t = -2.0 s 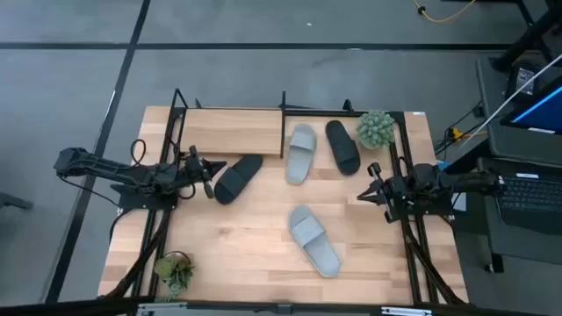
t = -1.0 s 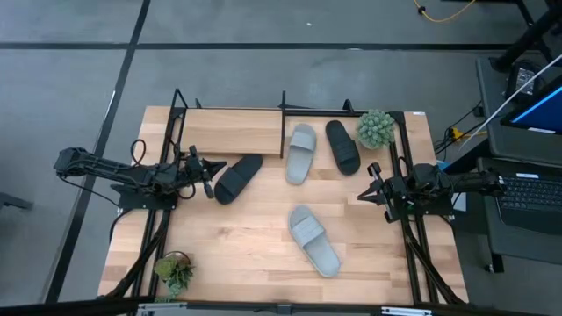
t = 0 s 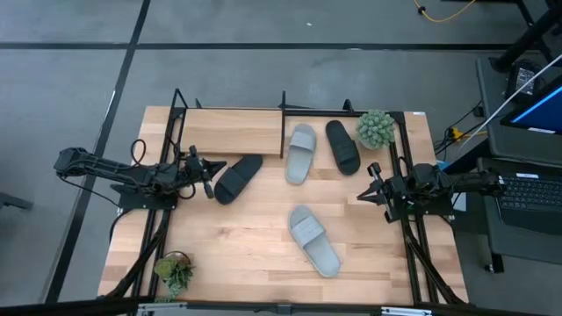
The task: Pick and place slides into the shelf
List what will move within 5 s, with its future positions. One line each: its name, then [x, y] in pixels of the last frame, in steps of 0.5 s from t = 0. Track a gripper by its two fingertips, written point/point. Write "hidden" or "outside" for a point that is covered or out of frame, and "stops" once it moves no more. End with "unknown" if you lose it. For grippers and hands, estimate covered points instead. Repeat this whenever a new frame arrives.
robot's left gripper: [227, 163]/[227, 163] [227, 163]/[227, 163] [227, 163]/[227, 163] [227, 163]/[227, 163] [227, 163]/[227, 163] [227, 163]/[227, 163] [231, 182]/[231, 182] [231, 180]/[231, 180] [228, 186]/[228, 186] [225, 184]/[225, 184] [225, 179]/[225, 179]

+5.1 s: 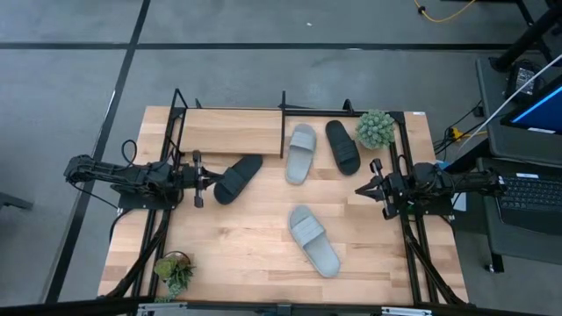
robot's left gripper: [225, 177]/[225, 177] [225, 177]/[225, 177] [225, 177]/[225, 177] [225, 177]/[225, 177] [225, 172]/[225, 172] [225, 171]/[225, 171] [224, 171]/[224, 171] [222, 162]/[222, 162] [222, 163]/[222, 163] [227, 162]/[227, 162] [229, 169]/[229, 169]
robot's right gripper: [356, 193]/[355, 191] [356, 193]/[355, 192] [356, 193]/[355, 192] [355, 193]/[355, 192] [353, 180]/[353, 179] [352, 181]/[352, 180] [353, 180]/[353, 179] [357, 170]/[357, 170] [352, 166]/[352, 165] [347, 165]/[347, 165] [344, 182]/[344, 182]

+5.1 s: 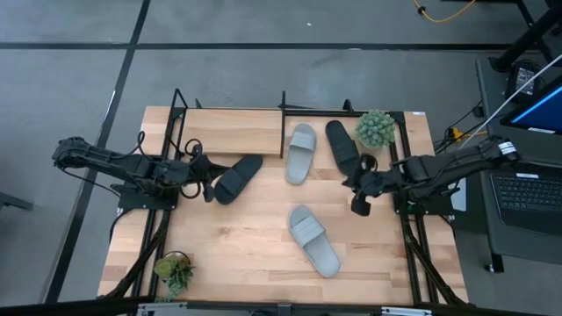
robot's right gripper: [343, 185]/[343, 185] [344, 185]/[345, 182] [347, 177]/[349, 174] [347, 179]/[348, 175] [347, 180]/[349, 174] [347, 182]/[351, 170] [350, 181]/[353, 169] [347, 180]/[350, 168] stops

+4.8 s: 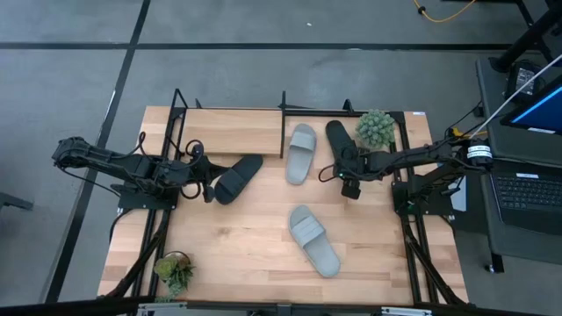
black slide sandal: [342, 147] [342, 147] [343, 146] [344, 146] [344, 147] [339, 147] [335, 142] [335, 130] [329, 116] [328, 104] [306, 104]
robot's right gripper: [347, 178]/[351, 167] [348, 175]/[352, 165] [349, 174]/[351, 169] [348, 174]/[348, 173] [346, 175]/[347, 174] [339, 172]/[340, 171] [339, 164]/[339, 163] [339, 155]/[339, 154] [334, 141]/[335, 140] [333, 136]/[334, 135] [315, 135]/[316, 133]

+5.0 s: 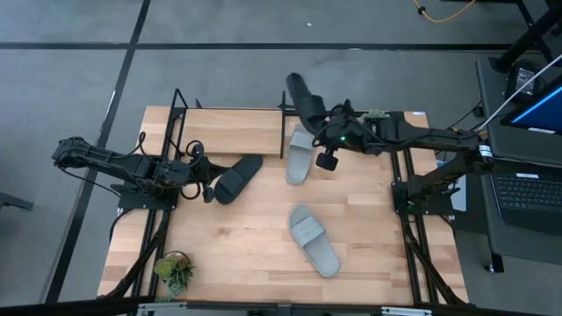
black slide sandal: [306, 104] [291, 100] [273, 101] [267, 99] [263, 109] [260, 119] [263, 121] [265, 122] [263, 127] [267, 126] [267, 127]
robot's right gripper: [315, 135]/[316, 133] [299, 131]/[299, 130] [279, 126]/[279, 125] [275, 128]/[276, 126] [268, 135]/[268, 134] [265, 143]/[265, 142] [266, 145]/[266, 144] [265, 146]/[265, 145] stops

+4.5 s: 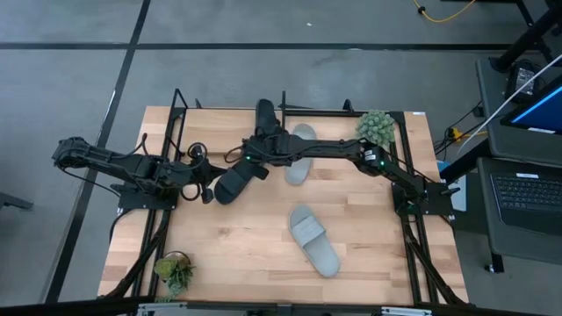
robot's right gripper: [265, 149]/[266, 148] [266, 150]/[267, 148] [266, 152]/[266, 151] [265, 154]/[267, 150] [264, 156]/[267, 150] [262, 157]/[265, 151] [254, 158]/[256, 150] [256, 145]/[256, 144] [271, 138]/[271, 138] [269, 150]/[269, 150] [288, 154]/[288, 154]

